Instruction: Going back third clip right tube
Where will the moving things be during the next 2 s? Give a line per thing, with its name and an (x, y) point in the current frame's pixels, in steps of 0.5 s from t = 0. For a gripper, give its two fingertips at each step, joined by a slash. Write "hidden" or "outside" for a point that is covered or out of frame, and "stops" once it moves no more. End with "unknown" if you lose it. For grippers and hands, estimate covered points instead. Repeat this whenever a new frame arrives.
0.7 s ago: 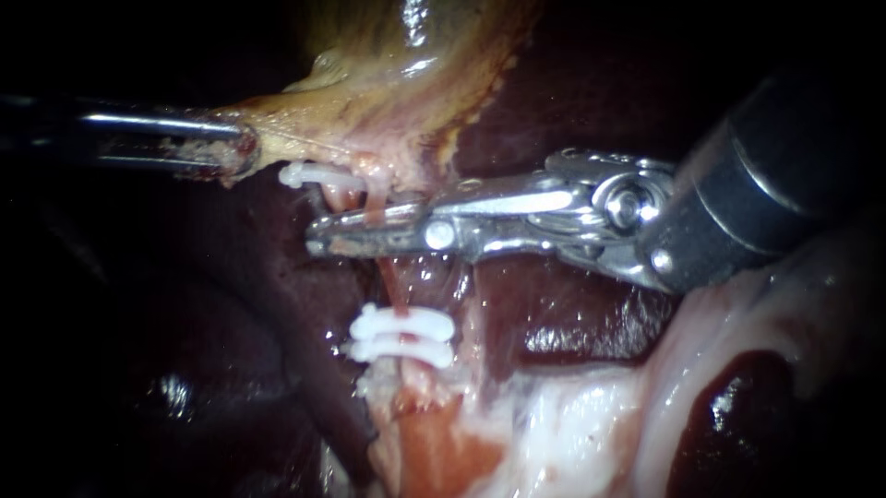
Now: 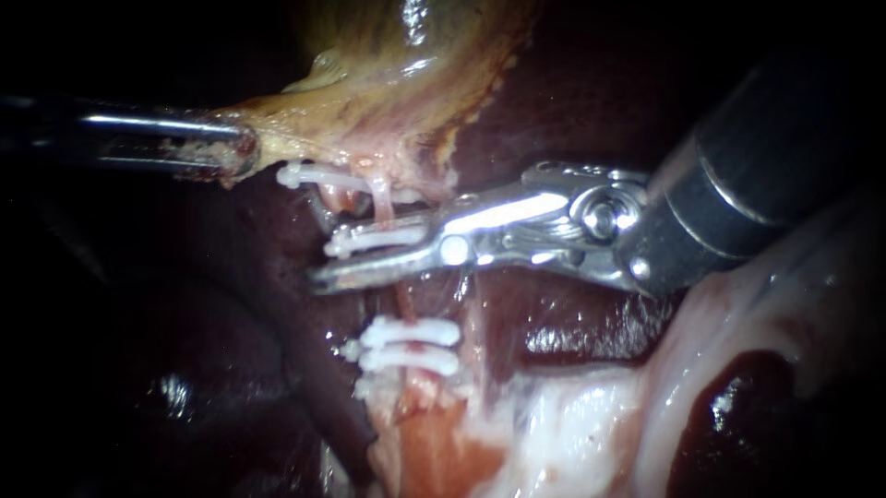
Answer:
white plastic clip: (375, 239) (388, 227) (390, 228) (403, 229) (428, 231)
white plastic clip: (324, 177) (327, 178) (330, 181) (346, 187) (371, 199)
white plastic clip: (410, 332) (415, 325) (416, 326) (422, 328) (435, 331)
yellow-green gallbladder: (397, 87) (399, 89) (400, 90) (411, 92) (426, 92)
thin pink tube: (401, 282) (407, 282) (408, 283) (418, 287) (435, 291)
left gripper: (256, 141)/(253, 165) (256, 141)/(255, 166) (261, 143)/(258, 168) (285, 160)/(281, 182) (339, 161)/(335, 180)
right gripper: (332, 234)/(312, 284) (361, 216)/(354, 282) (469, 232)/(469, 320) (511, 240)/(516, 334) (520, 243)/(524, 338)

